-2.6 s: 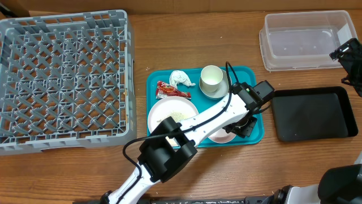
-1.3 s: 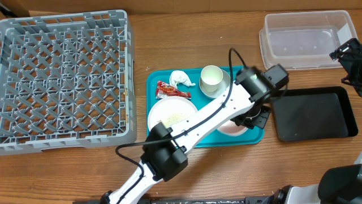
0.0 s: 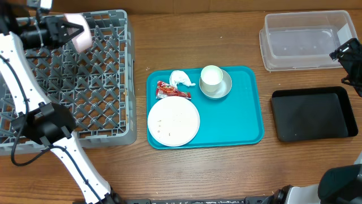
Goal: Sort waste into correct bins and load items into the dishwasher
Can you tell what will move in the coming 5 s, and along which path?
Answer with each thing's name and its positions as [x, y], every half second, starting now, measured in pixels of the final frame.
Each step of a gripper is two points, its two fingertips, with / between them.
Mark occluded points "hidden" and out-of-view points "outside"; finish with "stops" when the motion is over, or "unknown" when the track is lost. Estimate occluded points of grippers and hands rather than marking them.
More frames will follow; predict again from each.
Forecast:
pink bowl: [79, 32] [73, 45] [75, 47] [75, 47] [76, 46] [75, 47] [71, 48] [71, 42] [73, 35] [67, 37] [59, 44]
robot's left gripper: [82, 30]/[82, 30] [71, 38]/[71, 38] [68, 50]/[64, 42] [42, 47]/[40, 43] [89, 33]/[98, 32] [86, 41]/[96, 40] [86, 50]/[93, 50] [101, 42]/[101, 42] [77, 23]/[77, 23] [65, 32]/[65, 31] [50, 40]/[49, 40]

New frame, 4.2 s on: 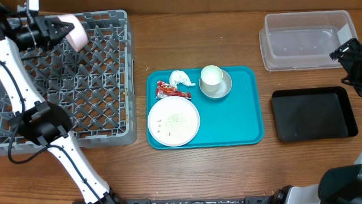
pink bowl: [74, 32] [63, 41] [57, 45] [62, 44] [64, 46] [62, 52] [62, 59] [62, 60] [62, 60] [62, 62] [62, 64]
robot's left gripper: [72, 27]/[72, 27] [58, 35]/[58, 35] [52, 39]/[52, 39] [55, 38]/[55, 38] [62, 41]/[62, 41] [59, 59]/[59, 55] [35, 69]/[43, 51] [32, 52]/[32, 52] [64, 46]/[64, 46] [59, 57]/[59, 57] [59, 61]/[59, 61]

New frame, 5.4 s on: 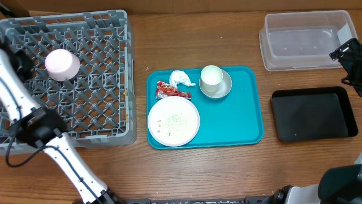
robot's left gripper: [32, 77]/[32, 77] [32, 39]/[32, 39] [150, 25]/[152, 24] [199, 59]/[228, 72] [201, 67]/[228, 78] [211, 71]/[225, 77] [218, 85]/[229, 91] [222, 83]/[230, 86] [216, 75]/[226, 80] [215, 78]/[224, 83] [216, 78]/[224, 82]

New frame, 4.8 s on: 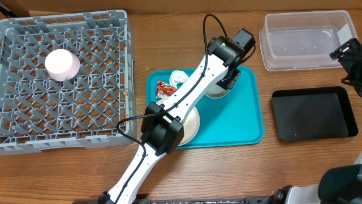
white cup: hidden hidden hidden [134, 31] [113, 44] [78, 65] [67, 74] [68, 78] [72, 80] [76, 83] [68, 92]
grey bowl: [215, 84] [215, 84] [210, 79] stops
robot's left gripper: [215, 78]/[224, 82] [215, 82]/[221, 85] [221, 76]/[221, 76] [166, 32]/[167, 32] [104, 37]/[104, 37] [64, 56]/[64, 56] [60, 70]/[60, 70] [66, 74]/[66, 74] [67, 76]/[67, 76] [67, 79]/[67, 79] [61, 105]/[61, 88]

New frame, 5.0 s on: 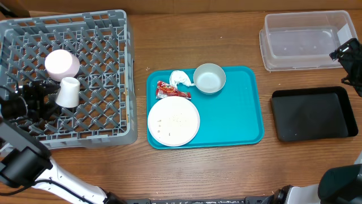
white cup: [68, 92] [69, 95] [70, 95] [70, 95] [70, 96] [68, 98] stops
robot's left gripper: [61, 105]/[61, 88] [47, 105]/[51, 88] [52, 73]/[52, 73] [68, 76]/[69, 76] [70, 83]/[70, 83] [58, 100]/[58, 100] [62, 84]/[63, 83] [116, 78]/[143, 70] [139, 83]/[165, 77] [119, 77]/[132, 70] [122, 82]/[133, 76]

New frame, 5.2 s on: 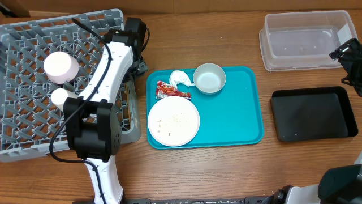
pink bowl: [61, 67] [61, 67] [61, 67] [61, 67] [61, 67] [61, 67] [69, 50] [71, 47] [66, 55] [62, 60] [62, 60]
white cup: [66, 100] [66, 100] [66, 100] [66, 100] [67, 100] [67, 100] [64, 83] [67, 80] [67, 87] [64, 92] [62, 92]
grey dish rack: [64, 84] [64, 84] [64, 84] [64, 84] [65, 84] [65, 84] [67, 67] [69, 64] [66, 71] [63, 76] [63, 76]

